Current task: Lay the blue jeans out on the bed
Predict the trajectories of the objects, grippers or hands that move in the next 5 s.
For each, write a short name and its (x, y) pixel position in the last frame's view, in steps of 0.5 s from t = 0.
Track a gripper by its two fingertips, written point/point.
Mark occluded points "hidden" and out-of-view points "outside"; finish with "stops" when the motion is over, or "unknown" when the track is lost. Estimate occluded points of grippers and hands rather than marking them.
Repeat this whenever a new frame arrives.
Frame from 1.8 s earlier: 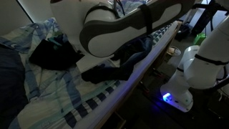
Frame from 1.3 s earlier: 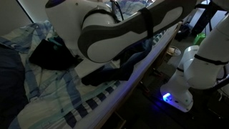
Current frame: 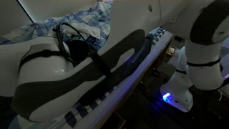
gripper: (78, 96)/(77, 97) (73, 94)/(72, 97) (74, 85)/(66, 97) (78, 72)/(66, 86) (87, 59)/(75, 68) (95, 53)/(83, 58) (105, 54)/(93, 55) (108, 56)/(97, 57) (106, 56)/(95, 57) (106, 47)/(96, 46) (110, 47)/(100, 46)

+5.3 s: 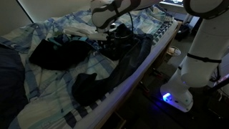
gripper: (113, 52)/(104, 51) (119, 51)/(111, 49) (118, 47)/(110, 44) (118, 50)/(112, 46) (115, 49)/(113, 47) (105, 49)/(104, 48) (92, 54)/(90, 53) (89, 65)/(83, 65) (93, 63)/(82, 61) (96, 53)/(86, 49) (101, 46)/(92, 42)

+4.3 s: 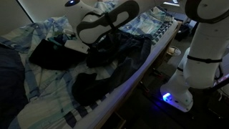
gripper: (95, 56)/(84, 53) (99, 48)/(90, 43) (105, 46)/(97, 41) (112, 47)/(105, 42) (120, 48)/(113, 43) (119, 47)/(113, 42) (117, 48)/(111, 43) (114, 48)/(112, 46) (105, 51)/(104, 51) (100, 51)/(99, 51) (85, 52)/(84, 52)

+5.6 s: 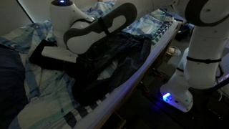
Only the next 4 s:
gripper: (68, 64)/(67, 64) (60, 81)/(59, 81) (59, 95)/(58, 96) (63, 98)/(53, 101) (64, 88)/(46, 91) (66, 73)/(49, 74) (69, 69)/(52, 69) (72, 67)/(55, 67) (78, 59)/(61, 58)

